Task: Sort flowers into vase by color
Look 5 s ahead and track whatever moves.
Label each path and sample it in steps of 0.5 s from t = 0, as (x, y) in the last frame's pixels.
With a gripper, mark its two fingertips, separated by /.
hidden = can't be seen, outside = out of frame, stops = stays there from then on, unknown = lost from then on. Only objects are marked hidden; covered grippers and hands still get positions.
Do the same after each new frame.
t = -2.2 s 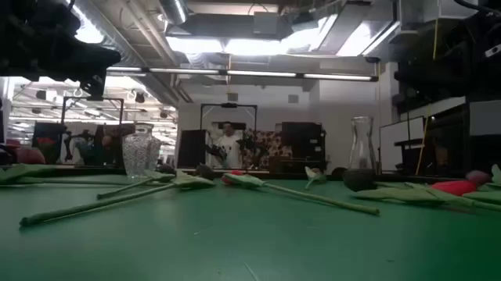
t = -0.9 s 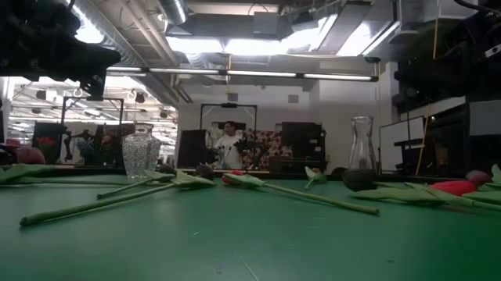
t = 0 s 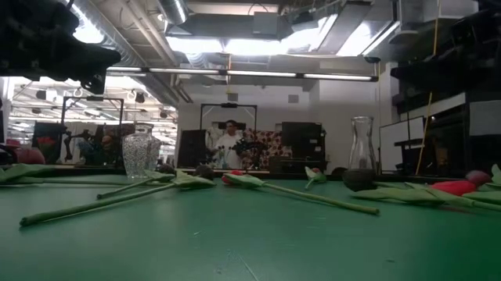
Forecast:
robot's left gripper: (118, 58)/(118, 58) (128, 58)/(128, 58) (128, 60)/(128, 60) (120, 42)/(120, 42) outside outside outside (116, 5)/outside outside outside outside
robot's right gripper: (397, 65)/(392, 68) (395, 63)/(391, 69) (392, 60)/(388, 66) (393, 58)/(389, 65) (392, 58)/(389, 65) (388, 62)/(388, 68) (391, 81)/(387, 99) (427, 142)/(425, 158) (420, 149)/(419, 163) (442, 138)/(441, 159) (373, 87)/(375, 110)

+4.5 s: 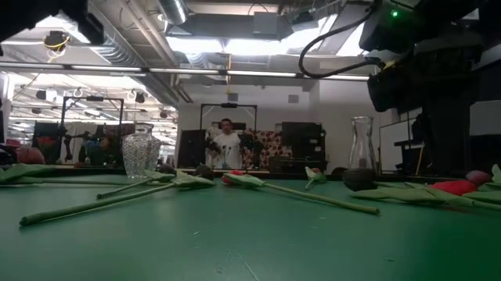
black tulip with green stem: (423, 194) (423, 194) (423, 194) (423, 194) (424, 193) (407, 167) (390, 125) (381, 84) (372, 43) (369, 54) (367, 77)
robot's left gripper: outside outside outside outside (158, 0)/outside (158, 1)/outside (159, 4)/outside (160, 8)/outside stops
robot's right gripper: (442, 138)/(441, 159) (373, 87)/(375, 110) (391, 133)/(401, 140) (381, 161)/(391, 166) (380, 193)/(392, 192) (373, 178)/(374, 178) (324, 37)/(324, 37) outside outside (368, 15)/(369, 16) (362, 39)/(364, 41)

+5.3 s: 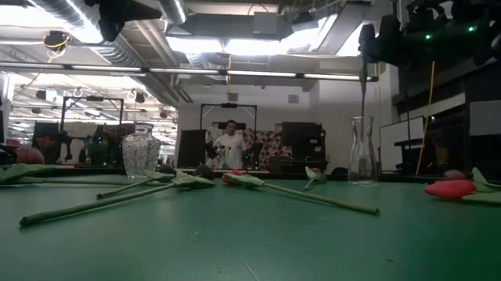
black tulip with green stem: (364, 89) (362, 90) (354, 104) (350, 109) stops
robot's left gripper: (161, 16)/(161, 0) (162, 19)/(162, 4) (161, 21)/(162, 6) (158, 27)/(159, 13) (158, 24)/(158, 9) (158, 24)/(158, 9) (157, 26)/(157, 10) (156, 29)/(156, 14) (154, 31)/(155, 17) (154, 32)/(154, 18) (152, 35)/(153, 21)
robot's right gripper: (359, 42)/(366, 47) (357, 44)/(367, 49) (358, 56)/(371, 61) (392, 55)/(395, 78) (396, 54)/(391, 89) (323, 105)/(336, 123) (240, 107)/(271, 122) (215, 125)/(251, 138) (189, 122)/(225, 144) (190, 129)/(225, 150) (165, 159)/(203, 177)

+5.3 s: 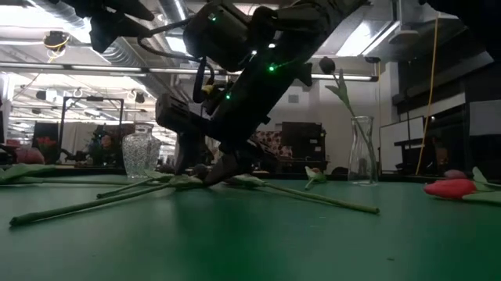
black tulip with green stem: (130, 195) (221, 193) (231, 162) hidden hidden (382, 23) (377, 29) (371, 46) (366, 66) (361, 94) (360, 106)
robot's right gripper: (179, 168)/(205, 178) (196, 178)/(197, 178) (200, 129)/(200, 129) (234, 30)/(234, 30) outside outside outside (380, 2)/(380, 2) (366, 27)/(366, 27) (361, 38)/(367, 42) (361, 38)/(373, 46)

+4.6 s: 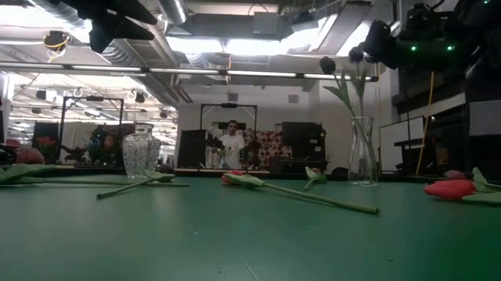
black tulip with green stem: (144, 181) (144, 181) (144, 181) (144, 181) (144, 181) (144, 181) (144, 181) (144, 181) (144, 181) (166, 177) (167, 167)
purple tulip with green stem: (20, 168) (20, 168) (20, 168) (20, 168) (20, 168) (20, 168) (20, 168) (20, 168) (20, 168) (34, 172) (36, 172)
long green tulip stem with leaves: (67, 181) (67, 181) (67, 181) (67, 181) (67, 181) (67, 181) (67, 181) (67, 181) (67, 181) (81, 181) (83, 181)
robot's right gripper: (359, 40)/(366, 45) (362, 35)/(375, 44) (320, 12)/(327, 25) (252, 29)/(271, 43) (181, 55)/(207, 67) (152, 85)/(180, 98) (139, 129)/(167, 139) (138, 152)/(168, 154) (136, 168)/(166, 173) (161, 184)/(164, 184) (163, 170)/(163, 170)

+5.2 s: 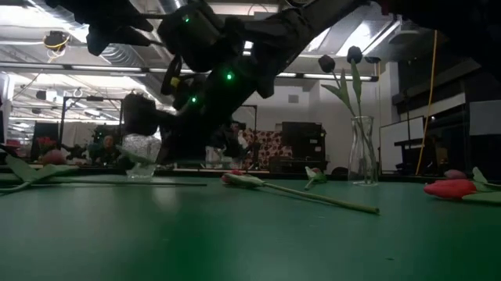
black tulip with green stem: (168, 162) (199, 128) (262, 123) (288, 88) (314, 53) (338, 23) (346, 16) (339, 18) (333, 20) (326, 23) (319, 30)
robot's left gripper: (150, 44)/(152, 32) (150, 45)/(151, 33) (149, 46)/(150, 34) (149, 46)/(152, 35) (149, 47)/(153, 37) (157, 40)/(161, 29) (189, 45)/(195, 33) (194, 46)/(200, 34) (245, 31)/(247, 16) (283, 19)/(286, 3) outside
robot's right gripper: (162, 153)/(162, 153) (179, 112)/(179, 112) (252, 109)/(252, 109) (308, 27)/(308, 27) (324, 8)/(324, 8) outside outside outside outside outside outside

